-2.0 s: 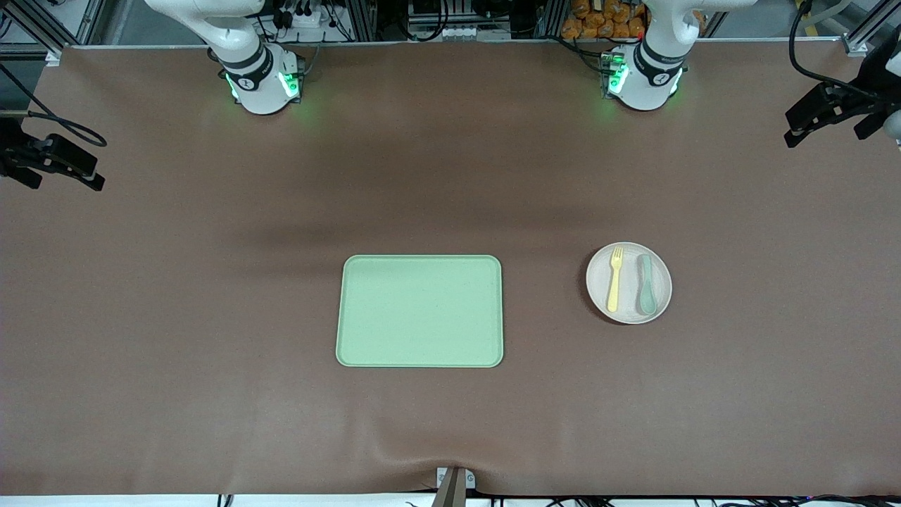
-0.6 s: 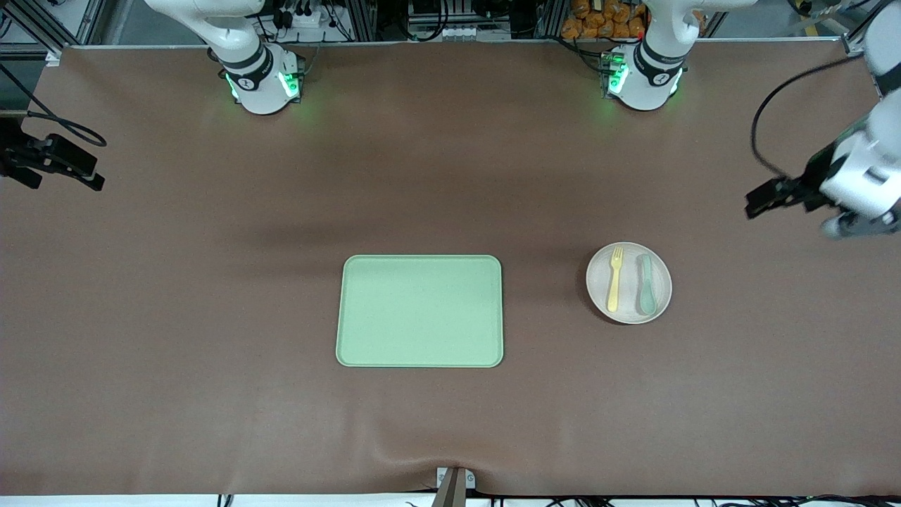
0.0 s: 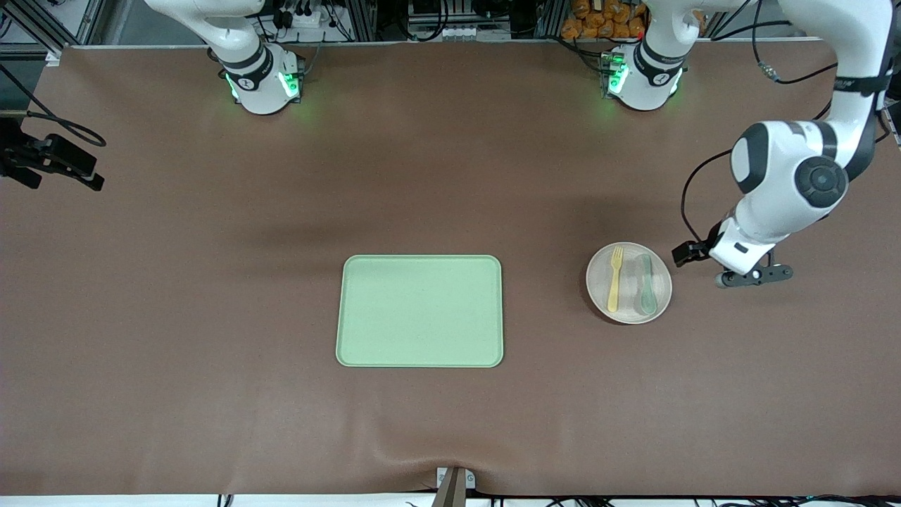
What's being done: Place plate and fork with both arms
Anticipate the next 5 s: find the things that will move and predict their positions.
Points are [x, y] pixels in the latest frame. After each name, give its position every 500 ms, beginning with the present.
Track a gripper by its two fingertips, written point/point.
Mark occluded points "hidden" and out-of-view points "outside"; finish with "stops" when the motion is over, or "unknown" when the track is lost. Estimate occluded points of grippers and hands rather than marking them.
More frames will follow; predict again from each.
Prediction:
round beige plate: [628, 283] [628, 283] [628, 283] [623, 287] [613, 295] [600, 302] [567, 304] [504, 299] [454, 297] [441, 303] [443, 306]
yellow fork: [614, 279] [614, 279] [614, 279] [609, 283] [600, 292] [587, 299] [554, 300] [494, 295] [447, 293] [435, 299] [436, 303]
pale green spoon: [646, 284] [646, 284] [646, 284] [642, 288] [633, 295] [620, 302] [587, 305] [523, 301] [473, 301] [461, 305] [462, 308]
robot's left gripper: [679, 264]/[718, 259] [667, 273]/[694, 267] [662, 273]/[680, 268] [660, 273]/[672, 269] [661, 277]/[663, 277] [636, 287]/[637, 287] [605, 290]/[607, 289] [538, 283]/[540, 283] [490, 288]/[492, 288] [479, 292]/[481, 292] [474, 299]/[485, 296]

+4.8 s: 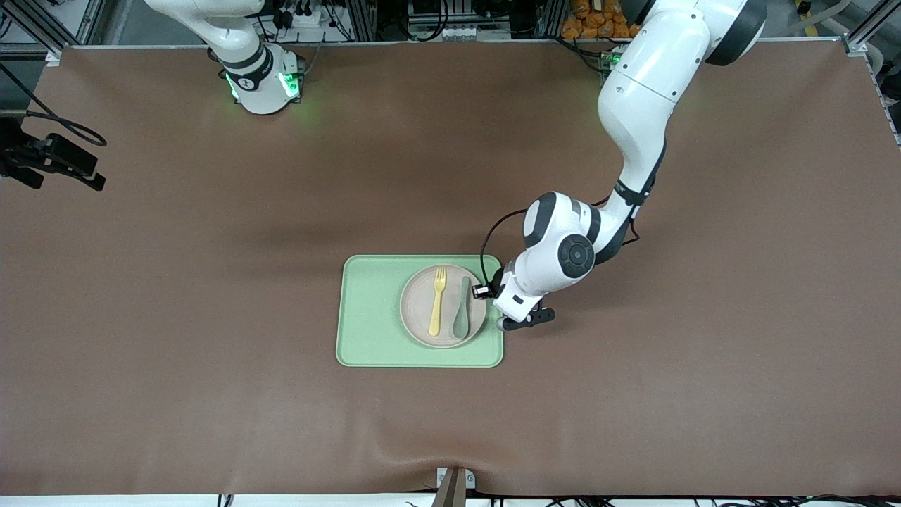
robot's left gripper: [479, 295]/[482, 294] [471, 305]/[499, 299] [545, 286]/[588, 279] [666, 248]/[716, 239] [744, 204]/[799, 192] [776, 196]/[834, 188] stops
robot's right gripper: [43, 183]/[101, 185] [42, 183]/[98, 185] [58, 189]/[115, 188] [132, 213]/[185, 206] [210, 238]/[259, 230] [305, 268]/[353, 266] [365, 287]/[410, 289] [403, 298]/[441, 300] [414, 305]/[441, 307] [419, 307]/[441, 308] [422, 306]/[442, 307]

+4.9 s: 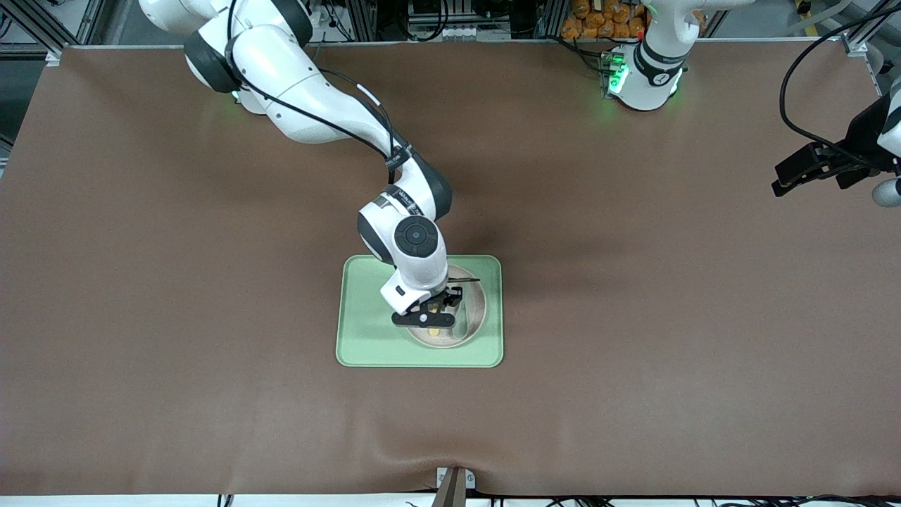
yellow fork: [436, 303] [436, 304] [435, 305] [430, 306] [404, 309] [382, 311] stops
robot's left gripper: [778, 191]/[836, 184] [769, 191]/[828, 184] [765, 190]/[824, 184] [764, 190]/[824, 184] [763, 190]/[823, 184] [763, 190]/[822, 184] [760, 189]/[819, 184] [760, 187]/[820, 182] [763, 180]/[823, 175] stops
robot's right gripper: [422, 307]/[442, 308] [425, 305]/[443, 305] [431, 305]/[437, 305] [427, 311]/[433, 311] [390, 326]/[397, 327] [377, 316]/[383, 316] [374, 312]/[379, 311] [366, 311]/[385, 310] [345, 316]/[383, 316] [291, 322]/[333, 326] [261, 309]/[307, 311]

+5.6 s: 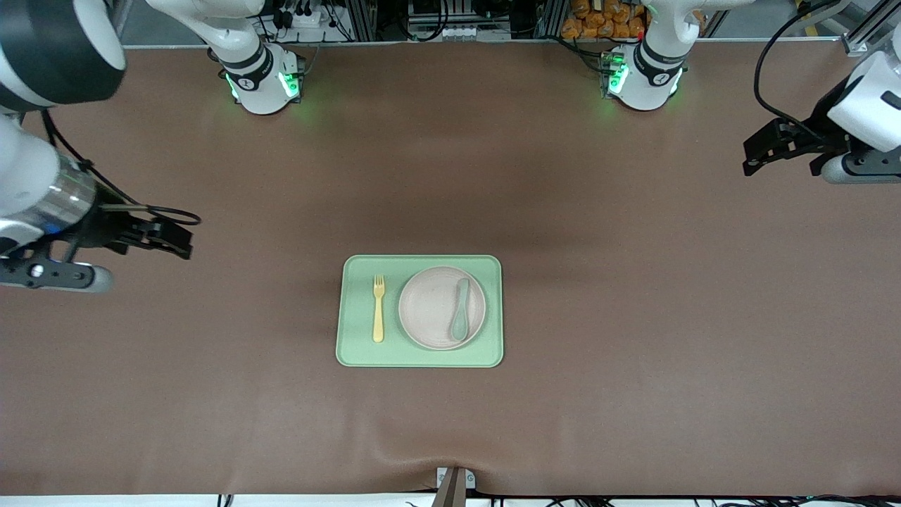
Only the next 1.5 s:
robot's left gripper: [748, 171]/[809, 170] [784, 167]/[848, 168] [783, 166]/[847, 168] [798, 158]/[862, 158]
robot's right gripper: [128, 248]/[187, 252] [19, 214]/[84, 211] [28, 203]/[90, 198] [32, 201]/[93, 195]

